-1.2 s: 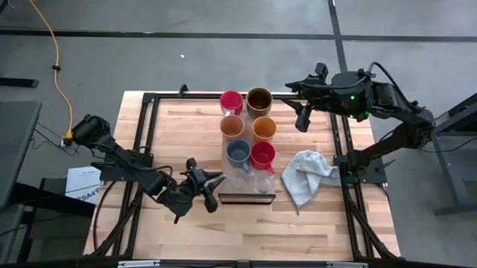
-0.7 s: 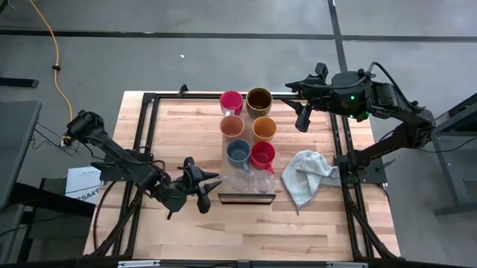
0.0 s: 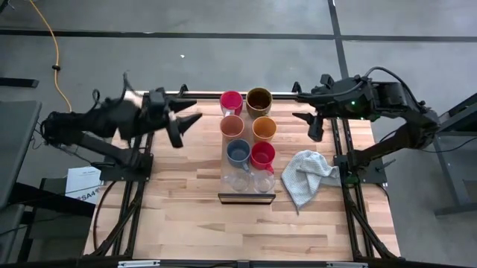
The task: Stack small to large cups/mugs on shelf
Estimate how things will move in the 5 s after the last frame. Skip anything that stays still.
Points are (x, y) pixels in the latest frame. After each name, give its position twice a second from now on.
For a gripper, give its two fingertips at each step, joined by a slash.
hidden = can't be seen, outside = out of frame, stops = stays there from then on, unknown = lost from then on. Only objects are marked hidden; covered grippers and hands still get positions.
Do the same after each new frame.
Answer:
robot's left gripper: (197, 103)/(202, 115) (195, 87)/(197, 96) (179, 88)/(180, 91) (189, 100)/(189, 100) (191, 118)/(191, 118) (190, 131)/(190, 131) (187, 139)/(187, 139) (183, 140)/(183, 140) (188, 153)/(188, 153) stops
robot's right gripper: (292, 113)/(295, 101) (305, 108)/(309, 96) (292, 108)/(295, 96) (320, 97)/(321, 95) (315, 102)/(315, 102) (313, 108)/(313, 108) (313, 108)/(313, 108) (313, 108)/(313, 108) (312, 112)/(312, 112) (312, 130)/(312, 130) (312, 137)/(312, 137)

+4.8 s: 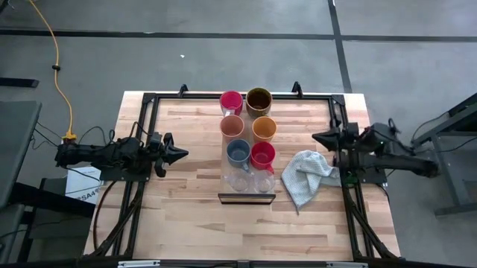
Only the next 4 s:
robot's right gripper: (311, 136)/(311, 136) (304, 140)/(304, 140) (299, 143)/(299, 143) stops

